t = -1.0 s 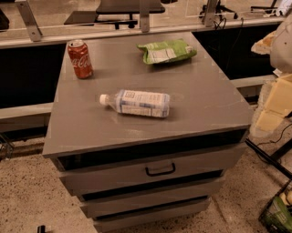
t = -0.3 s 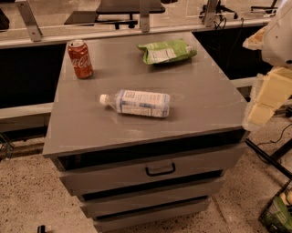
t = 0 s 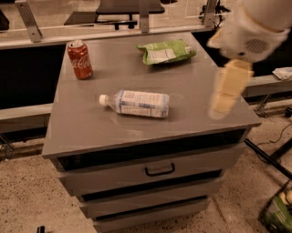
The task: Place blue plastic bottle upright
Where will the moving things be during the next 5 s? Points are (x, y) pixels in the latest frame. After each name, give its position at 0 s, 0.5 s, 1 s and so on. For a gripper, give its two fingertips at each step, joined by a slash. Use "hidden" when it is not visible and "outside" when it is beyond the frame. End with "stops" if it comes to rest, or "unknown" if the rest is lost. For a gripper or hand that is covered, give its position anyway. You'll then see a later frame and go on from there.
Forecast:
clear plastic bottle with blue and white label: (137, 103) (137, 103) (137, 103) (137, 103) (137, 103) (137, 103) (137, 103) (137, 103) (137, 103) (146, 98) (154, 92)
robot gripper with yellow fingers: (215, 116)/(209, 44) (179, 112)/(173, 47) (147, 111)/(148, 51) (133, 112)/(137, 54) (125, 114)/(130, 58) (120, 124)/(126, 69) (120, 127)/(126, 73) (121, 124)/(126, 83) (122, 118)/(125, 93) (129, 111)/(133, 87) (136, 104)/(140, 81)

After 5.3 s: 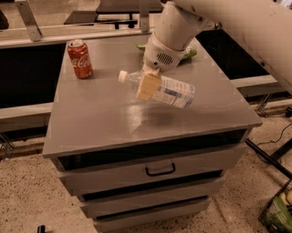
clear plastic bottle with blue and white label: (160, 89) (162, 82) (163, 75) (164, 73) (165, 70) (165, 69) (166, 71) (168, 74) (169, 85) (168, 87) (166, 89)
robot gripper with yellow fingers: (141, 99)/(145, 77) (144, 89)/(148, 68) (147, 80)/(150, 59) (150, 77)/(152, 56) (152, 74)/(153, 53) (154, 72)/(155, 52) (156, 72)/(157, 54) (158, 75)/(159, 57) (161, 85)/(162, 66) (159, 90)/(160, 68) (157, 93)/(156, 68)

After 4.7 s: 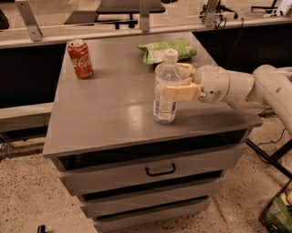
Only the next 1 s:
robot gripper with yellow fingers: (158, 91)/(159, 69) (162, 97)/(160, 64) (177, 107)/(172, 51)

